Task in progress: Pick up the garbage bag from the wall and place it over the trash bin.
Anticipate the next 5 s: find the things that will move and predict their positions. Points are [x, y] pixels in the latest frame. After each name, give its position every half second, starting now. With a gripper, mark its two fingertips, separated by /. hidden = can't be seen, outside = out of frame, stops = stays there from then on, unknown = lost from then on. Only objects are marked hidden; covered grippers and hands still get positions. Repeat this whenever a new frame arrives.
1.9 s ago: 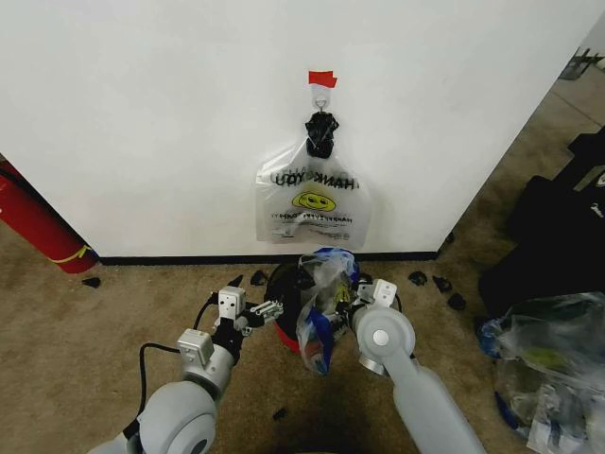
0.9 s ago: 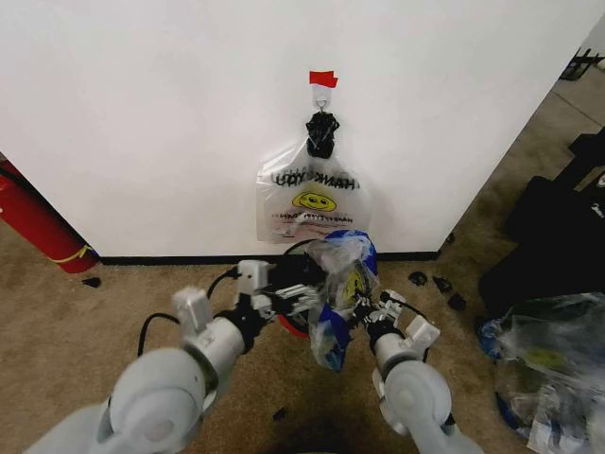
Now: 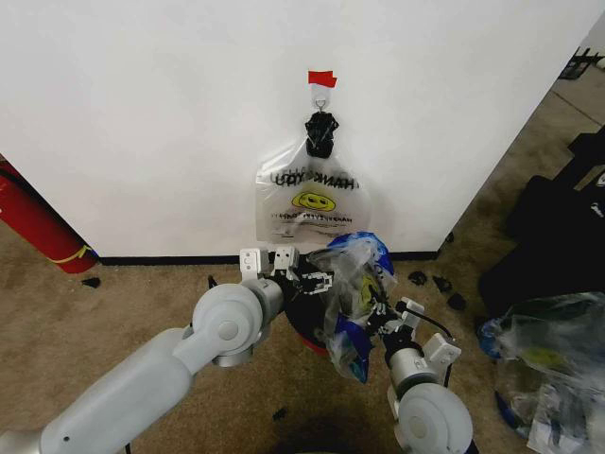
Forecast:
clear plastic bag with blue trim: [355, 299] [356, 297] [341, 296] [326, 295] [318, 294] [327, 292] [334, 289] [330, 286] [327, 284] [324, 281] [323, 279]
red and black trash bin: [330, 301] [330, 299] [324, 301] [319, 303] [317, 303] [326, 300] [335, 296] [331, 295] [328, 293] stops
robot's left gripper: [299, 273]/[331, 272] [306, 272]/[319, 271] [302, 272]/[302, 272] [270, 275]/[270, 275] [251, 289]/[251, 289] [248, 273]/[265, 273] [279, 300]/[315, 327] [292, 284]/[325, 320] [295, 287]/[327, 320] [299, 288]/[321, 310] [307, 301]/[312, 306]
robot's right gripper: [375, 292]/[374, 292] [376, 291]/[375, 291] [379, 292]/[379, 292] [370, 293]/[370, 293] [360, 288]/[360, 288] [373, 292]/[373, 291] [379, 289]/[379, 288] [372, 288]/[372, 288] [369, 286]/[369, 285] stops

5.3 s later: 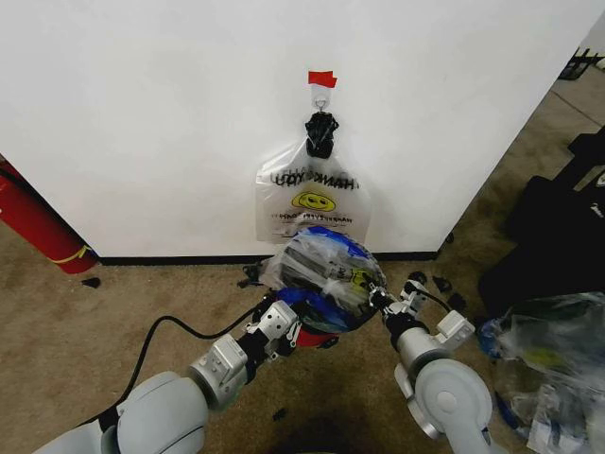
clear plastic bag with blue trim: [323, 278] [339, 270] [335, 280] [331, 292] [328, 307] [326, 313] [324, 314] [323, 315] [324, 315] [321, 316] [316, 320]
red and black trash bin: [328, 289] [337, 270] [337, 279] [336, 289] [331, 305] [328, 311] [327, 311] [326, 312] [325, 313] [321, 318] [316, 327]
robot's left gripper: [310, 300]/[310, 300] [311, 325]/[311, 325] [301, 327]/[303, 330] [292, 329]/[314, 352] [281, 286]/[319, 320] [280, 237]/[313, 267] [301, 248]/[323, 271] [306, 257]/[314, 265] [311, 255]/[311, 255] [319, 246]/[319, 247] [305, 237]/[305, 237]
robot's right gripper: [370, 279]/[369, 279] [384, 269]/[384, 269] [378, 276]/[378, 275] [383, 281]/[382, 280] [374, 289]/[374, 289] [365, 288]/[365, 288] [366, 289]/[366, 289] [366, 289]/[365, 289] [367, 290]/[366, 290] [361, 294]/[361, 294] [357, 297]/[357, 297]

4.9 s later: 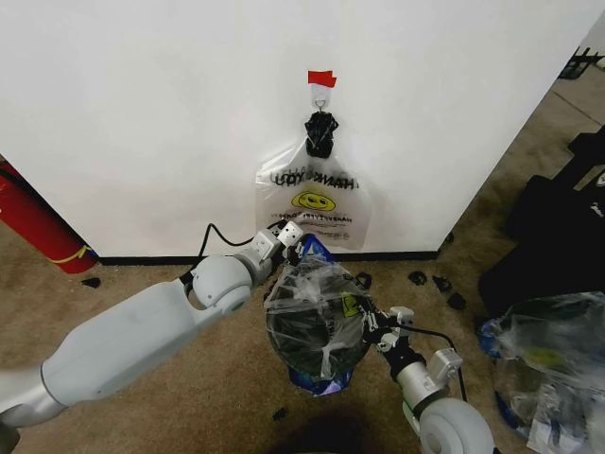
clear plastic bag with blue trim: [317, 319] [314, 323] [313, 324] [313, 323] [318, 317] [334, 304] [337, 299] [337, 298] [333, 300] [330, 301] [326, 303]
red and black trash bin: [317, 326] [314, 329] [313, 329] [313, 326] [319, 319] [334, 305] [337, 301] [337, 300] [335, 301] stops
robot's left gripper: [307, 235]/[307, 236] [296, 246]/[296, 246] [284, 249]/[284, 249] [261, 250]/[272, 263] [237, 230]/[268, 247] [269, 262]/[295, 273] [312, 298]/[316, 300] [335, 304]/[335, 304] [336, 299]/[336, 299] [322, 299]/[322, 299] [342, 293]/[342, 293]
robot's right gripper: [358, 297]/[358, 297] [353, 299]/[353, 299] [355, 298]/[354, 298] [355, 297]/[355, 297] [359, 295]/[358, 295] [380, 288]/[379, 288] stops

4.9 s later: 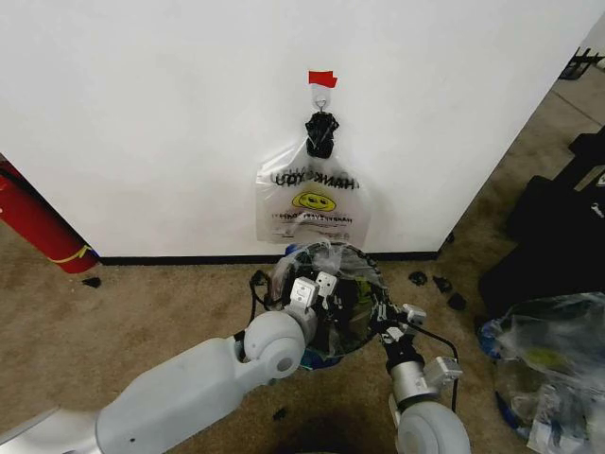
clear plastic bag with blue trim: [327, 303] [321, 304] [342, 304] [339, 304] [340, 302] [343, 302] [339, 305] [337, 303] [337, 302] [336, 302] [335, 306]
robot's left gripper: [341, 296]/[341, 296] [339, 300]/[340, 300] [346, 292]/[346, 292] [346, 274]/[346, 274] [338, 271]/[338, 271] [348, 278]/[348, 278] [347, 295]/[347, 295] [359, 294]/[359, 294] [359, 307]/[359, 307] [365, 307]/[367, 308] [309, 247]/[326, 250]
robot's right gripper: [380, 284]/[380, 283] [380, 284]/[379, 284] [383, 285]/[383, 285] [382, 286]/[381, 286] [384, 286]/[383, 286] [386, 284]/[385, 284] [383, 288]/[383, 288] [387, 286]/[387, 286] [383, 285]/[383, 285] [384, 286]/[383, 286] [380, 296]/[380, 296]

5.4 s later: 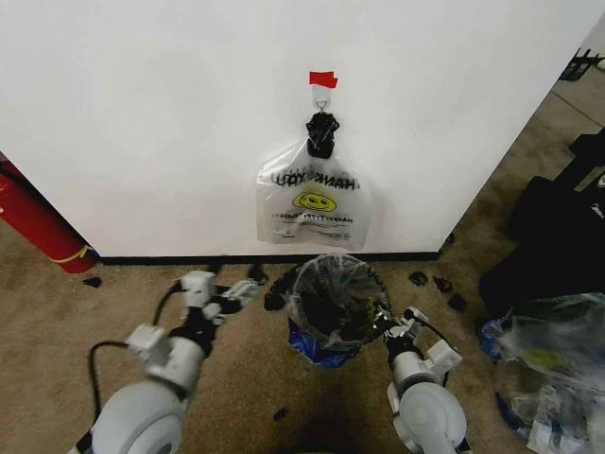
clear plastic bag with blue trim: [334, 309] [312, 310] [303, 310] stops
red and black trash bin: [335, 306] [313, 308] [304, 307] stops
robot's left gripper: [215, 257]/[251, 259] [135, 290]/[181, 279] [146, 295]/[192, 284] [161, 295]/[206, 285] [161, 294]/[207, 285] [164, 295]/[210, 286] [178, 297]/[226, 293] [169, 296]/[219, 294] [181, 292]/[229, 292] [191, 286]/[239, 289] [197, 286]/[244, 288]
robot's right gripper: [378, 302]/[378, 301] [349, 297]/[348, 297] [348, 304]/[342, 300] [357, 306]/[337, 295] [353, 309]/[332, 297] [352, 304]/[330, 296] [440, 287]/[397, 288] [497, 316]/[442, 313] [487, 311]/[431, 307] [486, 304]/[430, 300] [480, 300]/[426, 296]

